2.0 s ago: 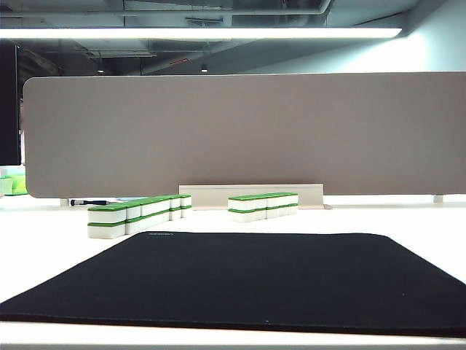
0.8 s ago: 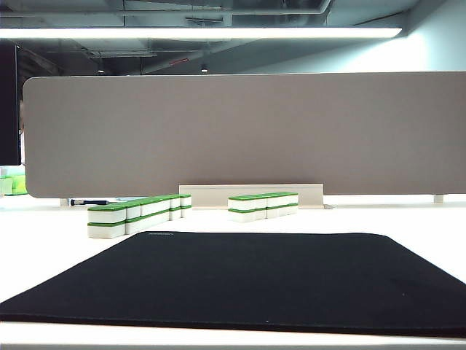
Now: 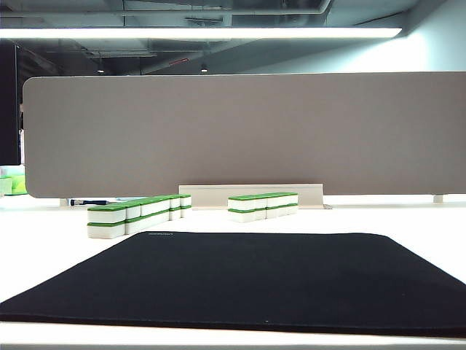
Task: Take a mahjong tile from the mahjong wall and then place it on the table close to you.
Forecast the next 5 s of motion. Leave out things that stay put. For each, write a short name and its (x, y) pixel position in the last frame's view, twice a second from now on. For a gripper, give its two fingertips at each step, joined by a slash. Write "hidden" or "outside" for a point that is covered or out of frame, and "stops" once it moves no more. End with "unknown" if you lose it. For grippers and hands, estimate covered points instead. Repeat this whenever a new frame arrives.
robot's left gripper: outside outside outside outside (22, 67)/(22, 67) (34, 87)/(34, 87) (75, 122)/(83, 121) (70, 165)/(99, 164) (91, 182)/(121, 184) (80, 194)/(123, 200) (84, 213)/(124, 219)
robot's right gripper: outside (432, 49)/(432, 49) (386, 41)/(386, 41) (385, 39)/(385, 39) stops

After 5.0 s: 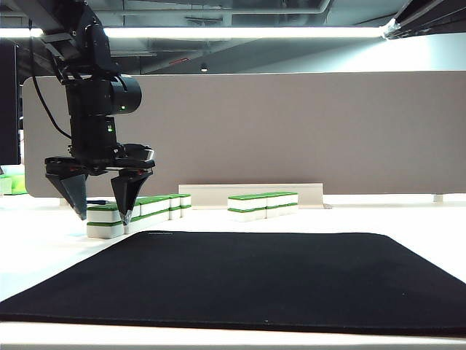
green and white mahjong tile: (106, 214) (106, 214) (105, 214) (105, 214) (106, 211) (171, 192) (245, 196) (319, 209) (320, 231) stops
green and white mahjong tile: (106, 230) (106, 230) (105, 230) (105, 229) (106, 227) (173, 208) (247, 214) (321, 231) (320, 254) stops
robot's left gripper: (84, 213)/(124, 219) (84, 222)/(124, 229) (87, 226)/(119, 232) (92, 227)/(115, 231) (96, 229)/(117, 229) (158, 209)/(178, 207) (247, 207)/(263, 210) (311, 234)/(330, 242) (314, 258)/(344, 274) (289, 234)/(322, 249) (192, 186)/(221, 189)
robot's right gripper: (384, 36)/(384, 36) (384, 36)/(384, 36) (384, 36)/(384, 36) (384, 36)/(384, 36) (384, 36)/(384, 36) (386, 37)/(386, 37) (424, 47)/(424, 47) (428, 48)/(428, 48) stops

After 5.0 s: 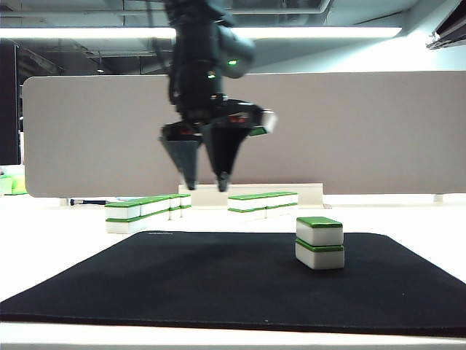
green and white mahjong tile: (123, 211) (123, 211) (123, 211) (123, 211) (123, 211) (122, 211) (121, 211) (120, 211) (120, 211) (120, 211) (148, 175)
green and white mahjong tile: (123, 225) (123, 225) (123, 225) (123, 225) (123, 225) (123, 225) (121, 225) (121, 225) (121, 226) (121, 226) (150, 190)
robot's left gripper: (199, 188)/(228, 191) (122, 179)/(154, 181) (122, 172)/(153, 179) (105, 171)/(137, 178) (107, 193)/(140, 196) (104, 212)/(137, 216) (108, 219)/(135, 222) (109, 219)/(134, 222) (110, 219)/(132, 222) (111, 223)/(131, 223) (134, 188)/(154, 184)
robot's right gripper: (428, 48)/(428, 48) (428, 48)/(428, 48) (416, 45)/(416, 45) stops

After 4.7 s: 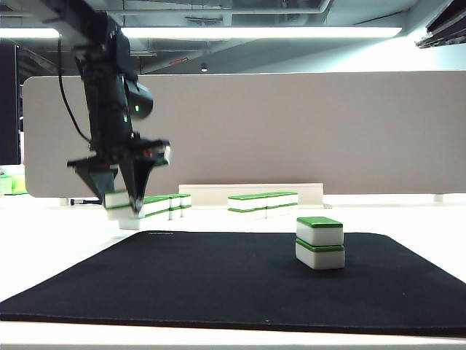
green and white mahjong tile: (123, 198) (169, 158) (202, 182) (237, 204) (258, 221) (278, 233) (285, 233) stops
green and white mahjong tile: (125, 211) (171, 173) (203, 200) (237, 224) (258, 243) (277, 256) (285, 257) stops
robot's left gripper: (114, 216)/(135, 214) (160, 173)/(179, 169) (222, 167)/(235, 166) (226, 224)/(238, 226) (258, 242)/(271, 247) (269, 256)/(282, 263) (280, 253)/(294, 260) (257, 258)/(280, 269) (233, 200)/(251, 214) (193, 136)/(209, 140) (157, 51)/(163, 53)
robot's right gripper: (416, 46)/(416, 46) (416, 46)/(416, 46) (416, 46)/(416, 46) (416, 46)/(416, 46) (416, 46)/(416, 46) (416, 46)/(416, 46) (416, 46)/(416, 46) (416, 46)/(416, 46) (418, 53)/(418, 53) (442, 96)/(442, 96) (456, 111)/(456, 111)

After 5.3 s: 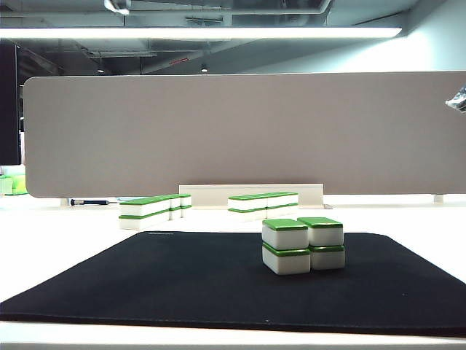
robot's left gripper: outside/(119, 0) outside outside outside outside outside outside outside outside outside outside

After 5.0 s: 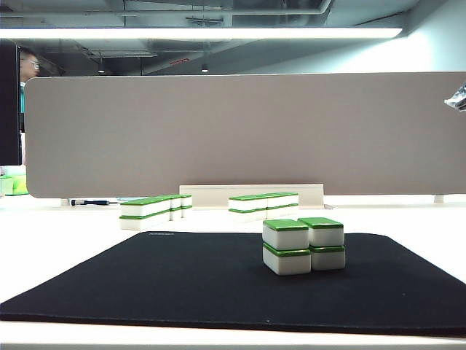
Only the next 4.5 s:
robot's right gripper: (455, 109)/(455, 109) (455, 109)/(455, 109) (455, 110)/(455, 110) (461, 99)/(461, 99) outside outside outside outside outside outside

